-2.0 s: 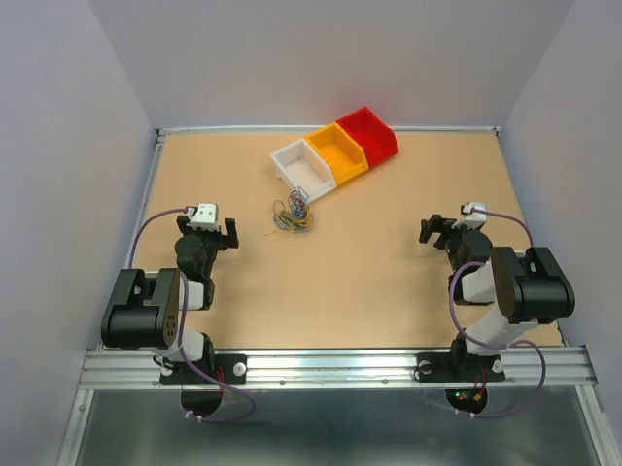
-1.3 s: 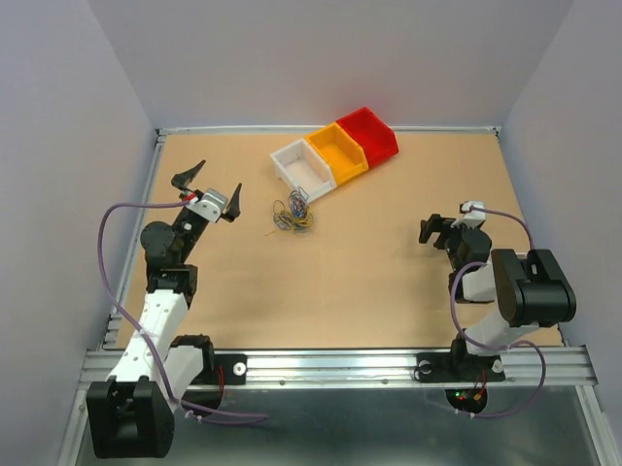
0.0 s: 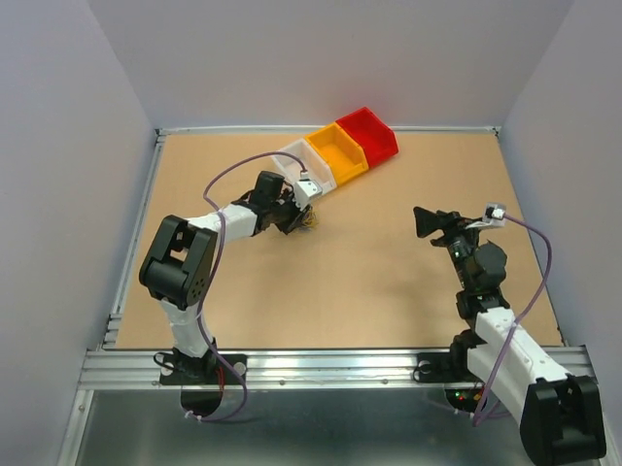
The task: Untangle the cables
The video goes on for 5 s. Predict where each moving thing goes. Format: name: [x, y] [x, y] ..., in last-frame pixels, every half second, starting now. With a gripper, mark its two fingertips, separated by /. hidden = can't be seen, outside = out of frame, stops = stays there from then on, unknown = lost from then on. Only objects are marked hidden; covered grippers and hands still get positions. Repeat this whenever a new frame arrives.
tangled cable bundle: [300, 216] [303, 226] [306, 236] [318, 238] [344, 225] [373, 226] [332, 244] [309, 251] [307, 247] [304, 241] [302, 244]
thin yellow cable: [305, 219] [307, 230] [308, 240] [319, 241] [344, 229] [374, 227] [334, 244] [312, 249] [311, 244] [309, 238] [307, 241]
robot's left gripper: [299, 221]/[302, 224] [314, 232]/[314, 232] [315, 238]/[315, 238] [297, 222]/[297, 222] [265, 199]/[265, 199] [211, 176]/[211, 176] [271, 198]/[288, 224] [306, 225]/[312, 257] [311, 240]/[311, 240] [307, 238]/[307, 238] [297, 230]/[297, 230]
robot's right gripper: [413, 208]/[433, 211] [355, 234]/[373, 229] [318, 250]/[331, 238] [329, 235]/[329, 235] [355, 229]/[355, 229] [387, 229]/[387, 229] [342, 249]/[343, 249] [319, 246]/[319, 246] [313, 252]/[316, 249] [311, 257]/[324, 243] [316, 249]/[316, 249]

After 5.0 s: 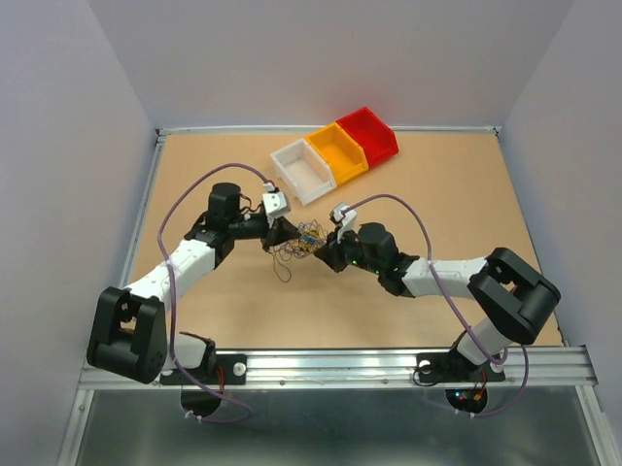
tangled cable bundle: [302, 244] [294, 221] [294, 215] [309, 236] stops
thin yellow cable: [307, 241] [287, 217] [281, 210] [294, 229] [303, 228] [308, 227] [310, 226] [309, 227] [308, 226] stops
robot's left gripper: [300, 232]/[300, 232] [258, 199]/[258, 199] [232, 187]/[232, 187] [226, 181]/[245, 191] [287, 191]/[303, 217] [307, 200]/[317, 221] [314, 216]/[320, 235] [319, 223]/[319, 223] [317, 216]/[317, 216] [309, 206]/[309, 206] [304, 204]/[304, 204]
robot's right gripper: [316, 250]/[316, 250] [338, 231]/[338, 231] [393, 225]/[393, 225] [376, 235]/[376, 235] [339, 220]/[339, 220] [336, 223]/[336, 223] [337, 220]/[337, 220] [333, 221]/[348, 213] [334, 236]/[349, 227] [328, 239]/[343, 230] [330, 244]/[348, 234]

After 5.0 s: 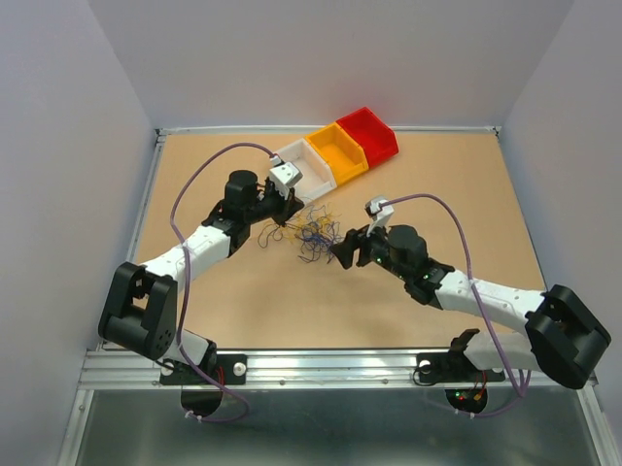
tangled cable bundle: [308, 234] [308, 234] [308, 234] [301, 227] [326, 227] [369, 251] [381, 270] [373, 274] stops
thin yellow cable: [304, 223] [304, 223] [303, 222] [279, 204] [246, 185] [230, 176] [252, 149] [302, 107] [303, 156] [303, 170] [305, 174]
robot's left gripper: [304, 204]/[304, 204] [302, 203]/[302, 203] [302, 203]/[302, 203] [264, 187]/[264, 187] [209, 175]/[209, 175] [195, 173]/[195, 173] [225, 153]/[225, 153] [267, 95]/[267, 95] [292, 120]/[292, 120] [288, 143]/[288, 143] [286, 154]/[286, 154]
robot's right gripper: [330, 245]/[348, 235] [327, 252]/[344, 241] [333, 237]/[333, 237] [352, 209]/[352, 209] [423, 173]/[423, 173] [432, 142]/[432, 142] [364, 194]/[393, 186] [362, 204]/[392, 199] [374, 199]/[404, 197] stops

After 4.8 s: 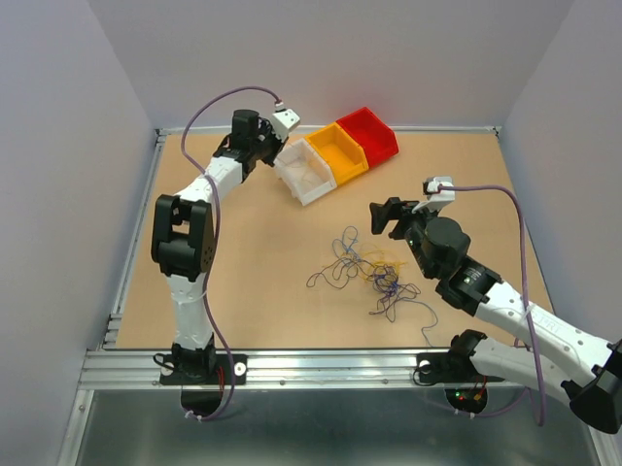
white bin: [303, 172] [303, 172] [303, 172] [303, 172] [303, 173] [301, 177] [300, 182] stops
robot's left gripper: [282, 149]/[282, 149] [303, 160]/[303, 160] [296, 159]/[303, 170] [299, 147]/[299, 147] [300, 168]/[300, 168] [295, 174]/[295, 174] [305, 191]/[305, 191] [307, 187]/[307, 187] [307, 184]/[307, 184] [305, 186]/[306, 186] [299, 172]/[309, 179]
robot's right gripper: [372, 201]/[403, 200] [371, 202]/[401, 201] [369, 207]/[399, 206] [361, 216]/[389, 213] [359, 218]/[387, 216] [363, 207]/[382, 208] [337, 182]/[353, 185] [324, 187]/[342, 189] [326, 199]/[330, 200] [323, 198]/[323, 198] [310, 172]/[310, 172]

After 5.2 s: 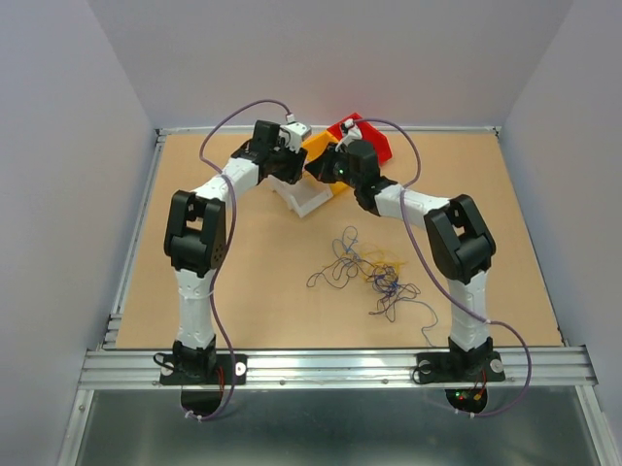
robot's left gripper: [291, 170]/[302, 177] [281, 160]/[294, 167] [265, 158]/[277, 163] [250, 155]/[266, 160] [240, 138]/[263, 147] [233, 140]/[262, 149] [289, 161]/[310, 184] [284, 158]/[306, 180] [294, 167]/[313, 191] [320, 189]/[333, 215] [339, 219]/[346, 238]
robot's right gripper: [307, 166]/[307, 166] [297, 181]/[297, 181] [294, 189]/[294, 189] [296, 184]/[299, 183] [291, 180]/[307, 177] [324, 207]/[346, 203] [343, 236]/[365, 231] [347, 238]/[347, 238] [346, 203]/[346, 203] [355, 192]/[355, 192] [357, 179]/[357, 179]

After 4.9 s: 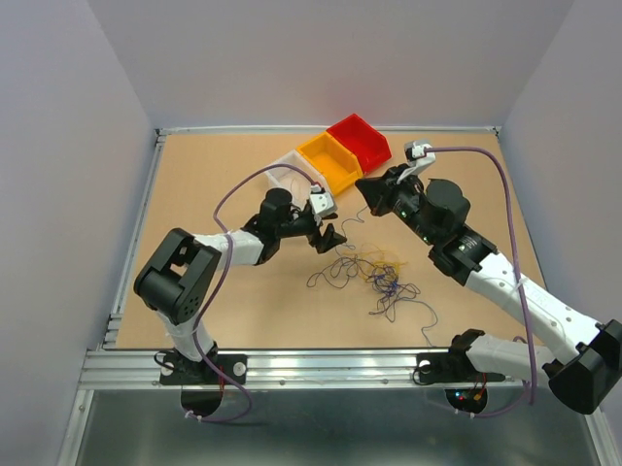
tangled cable bundle: [372, 275] [372, 275] [372, 275] [372, 275] [372, 274] [373, 271] [364, 263] stops
robot's left gripper: [338, 216]/[346, 238] [347, 229]/[347, 229] [332, 217]/[338, 232] [336, 230]/[338, 248] [346, 242]/[346, 242] [340, 220]/[340, 220] [329, 202]/[329, 202] [333, 201]/[333, 201] [336, 203]/[336, 203] stops
robot's right gripper: [357, 179]/[357, 179] [369, 178]/[369, 178] [374, 187]/[374, 187] [372, 188]/[372, 188] [372, 188]/[372, 188] [363, 208]/[363, 208] [346, 214]/[346, 214] [331, 216]/[331, 216] [326, 218]/[326, 217] [321, 216]/[323, 215] [321, 217]/[321, 217]

